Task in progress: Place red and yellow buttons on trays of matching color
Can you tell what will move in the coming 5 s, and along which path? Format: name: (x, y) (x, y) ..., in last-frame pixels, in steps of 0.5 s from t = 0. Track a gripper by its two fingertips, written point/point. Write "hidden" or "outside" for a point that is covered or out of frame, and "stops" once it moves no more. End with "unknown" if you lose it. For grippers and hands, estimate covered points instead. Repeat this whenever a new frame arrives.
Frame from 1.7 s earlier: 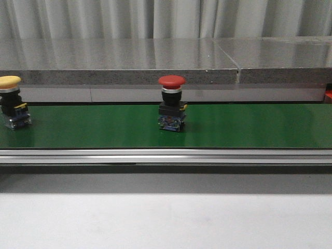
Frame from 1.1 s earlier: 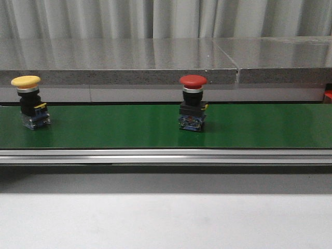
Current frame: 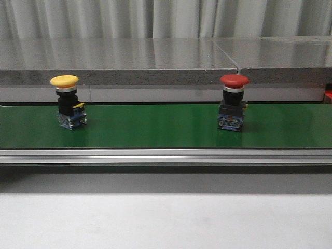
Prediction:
red push button: (233, 103) (253, 88) (274, 73) (290, 61) hidden hidden hidden hidden hidden hidden hidden
yellow push button: (68, 103) (86, 103) (104, 102) (121, 102) (140, 102) (158, 102) (176, 102) (192, 102) (207, 102) (225, 101) (243, 101)
robot's right gripper: outside (284, 91)/(320, 89) (268, 100)/(285, 99) (308, 39)/(326, 40) outside outside outside outside outside outside outside

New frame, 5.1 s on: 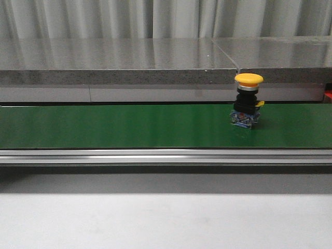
yellow push button: (247, 101) (263, 99) (279, 97) (292, 95) hidden hidden hidden hidden hidden hidden hidden
robot's right gripper: outside (298, 100)/(326, 95) (279, 101)/(299, 96) (297, 79)/(314, 77) outside outside outside outside outside outside outside

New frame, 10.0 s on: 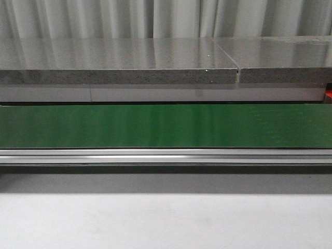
red push button: hidden hidden hidden hidden (0, 102) (6, 102) (16, 102) (27, 102) (44, 101) (63, 101) (82, 101)

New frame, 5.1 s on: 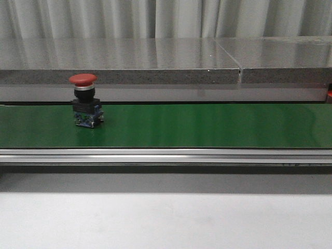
red push button: (86, 101) (104, 101) (121, 101) (139, 101) (156, 101) (173, 101) (191, 101) (208, 100) (226, 100) (245, 100) (262, 100)
yellow push button: hidden hidden hidden hidden (0, 105) (0, 105) (17, 105) (33, 105) (51, 105) (69, 105) (85, 104)
robot's right gripper: outside outside outside outside outside outside outside outside outside (326, 74)/outside (259, 90)/(290, 89)

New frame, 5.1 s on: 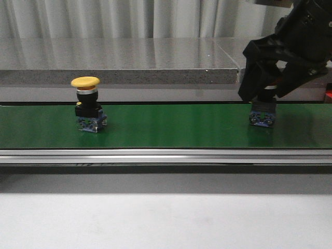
yellow push button: (89, 104) (107, 104) (125, 104) (143, 104) (162, 104) (180, 104) (197, 104) (215, 104) (234, 104) (254, 103) (273, 103)
robot's right gripper: (259, 96)/(286, 95) (287, 54)/(304, 55) outside outside outside outside outside outside outside outside (319, 86)/outside

